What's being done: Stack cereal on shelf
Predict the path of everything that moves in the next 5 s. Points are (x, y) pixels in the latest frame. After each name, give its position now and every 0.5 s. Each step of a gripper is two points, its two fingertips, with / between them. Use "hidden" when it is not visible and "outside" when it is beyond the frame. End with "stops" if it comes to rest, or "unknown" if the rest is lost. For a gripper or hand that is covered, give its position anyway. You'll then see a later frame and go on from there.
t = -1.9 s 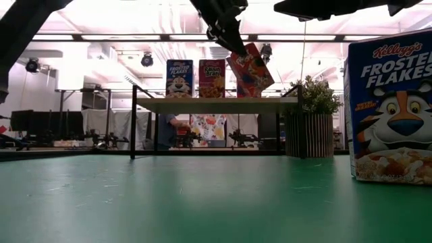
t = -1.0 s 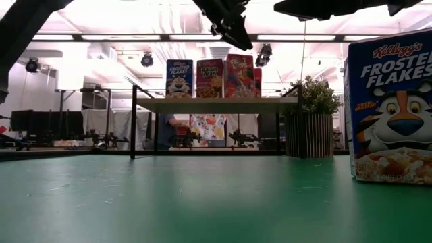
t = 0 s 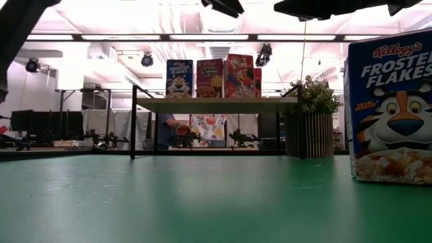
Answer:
red Froot Loops box: (240, 76) (240, 76) (240, 76) (240, 76) (240, 76) (240, 76) (240, 76) (241, 76) (244, 77) (248, 78) (252, 79)
robot's left gripper: (238, 15)/(242, 11) outside (192, 11)/outside (182, 15)/(180, 5) (172, 20)/(168, 11) (165, 22)/(161, 13) stops
robot's right gripper: (274, 7)/(274, 7) (273, 7)/(273, 7) (268, 8)/(268, 8) (251, 25)/(251, 25) (239, 37)/(239, 38) (235, 51)/(236, 52) (238, 53)/(238, 57) (241, 61)/(241, 65) (241, 61)/(241, 64) (249, 64)/(249, 67) (252, 67)/(252, 69)

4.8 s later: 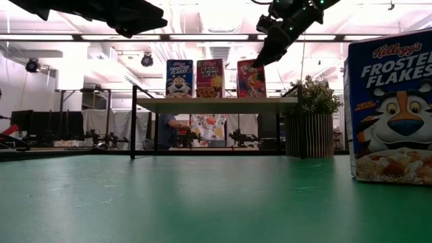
robot's right gripper: (252, 66)/(252, 69) (252, 67)/(252, 69) (252, 68)/(253, 71) (253, 68)/(253, 71) (254, 58)/(255, 62) (250, 38)/(250, 41) (257, 61)/(257, 61) (256, 61)/(256, 61) (262, 66)/(262, 66) (268, 68)/(268, 68) (266, 62)/(266, 62)

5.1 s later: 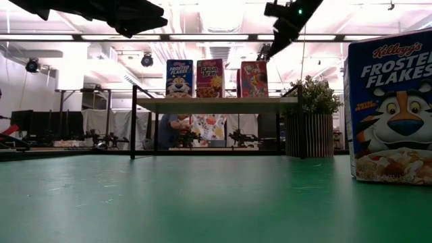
robot's left gripper: (166, 21)/(161, 13) (166, 20)/(161, 12) (166, 20)/(161, 12) (166, 20)/(161, 12) (166, 20)/(161, 12) (166, 20)/(161, 12) (166, 21)/(161, 13) (166, 21)/(161, 13) (166, 21)/(161, 13) (166, 21)/(161, 10) (161, 2)/outside
robot's right gripper: (265, 58)/(265, 58) (232, 39)/(232, 39) (215, 55)/(215, 55) (218, 57)/(218, 57) (218, 53)/(218, 53) (206, 50)/(206, 50) (207, 59)/(207, 59) (208, 60)/(208, 60) (208, 44)/(208, 44) outside outside

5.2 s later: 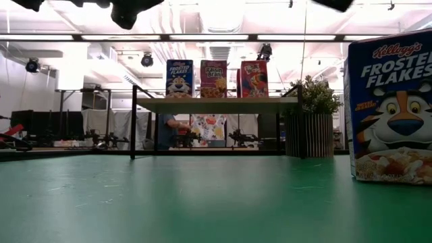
blue Frosted Flakes box: (396, 108) (396, 108) (396, 108) (389, 103) (354, 77) (270, 46) (217, 49) (210, 64) (211, 70) stops
robot's left gripper: outside outside outside outside outside outside outside outside outside outside (178, 21)/(175, 15)
robot's right gripper: outside outside (420, 13)/(389, 44) (421, 51)/(394, 68) (395, 41)/(381, 54) (267, 10)/(266, 17) (217, 17)/(217, 20) (215, 51)/(216, 53) stops

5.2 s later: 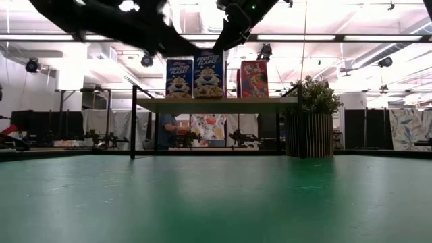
blue Frosted Flakes box: (209, 73) (210, 73) (211, 73) (211, 73) (208, 73) (205, 74) (203, 74) (197, 74) (192, 74) (187, 75) (183, 75)
robot's left gripper: (195, 51)/(198, 49) (206, 80)/(206, 80) (203, 83)/(203, 83) (203, 83)/(203, 83) (205, 79)/(205, 79) (188, 64)/(188, 64) (167, 53)/(167, 53) (158, 54)/(158, 54) stops
robot's right gripper: (212, 51)/(214, 53) (212, 51)/(213, 53) (214, 41)/(216, 43) (231, 47)/(231, 50) (221, 63)/(221, 63) (220, 70)/(220, 70) (218, 73)/(218, 73) (211, 69)/(211, 69) (207, 66)/(207, 66) (204, 62)/(204, 62) (199, 67)/(199, 67)

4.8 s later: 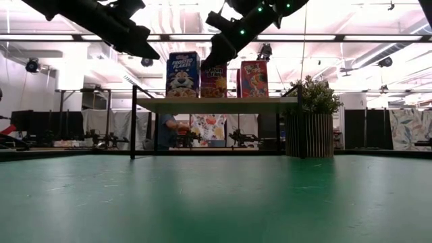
robot's left gripper: (158, 57)/(158, 57) (158, 56)/(158, 56) (158, 56)/(158, 56) (155, 61)/(155, 61) (155, 65)/(155, 65) (156, 65)/(156, 65) (156, 65)/(156, 65) (157, 65)/(157, 65) (158, 60)/(158, 60) (136, 40)/(136, 40) (19, 51)/(19, 51)
robot's right gripper: (200, 67)/(200, 67) (198, 69)/(198, 69) (196, 67)/(196, 67) (196, 65)/(196, 65) (195, 63)/(195, 63) (192, 59)/(193, 59) (193, 59)/(193, 59) (194, 60)/(194, 60) (196, 55)/(196, 55) (210, 46)/(210, 46) (219, 41)/(219, 41)

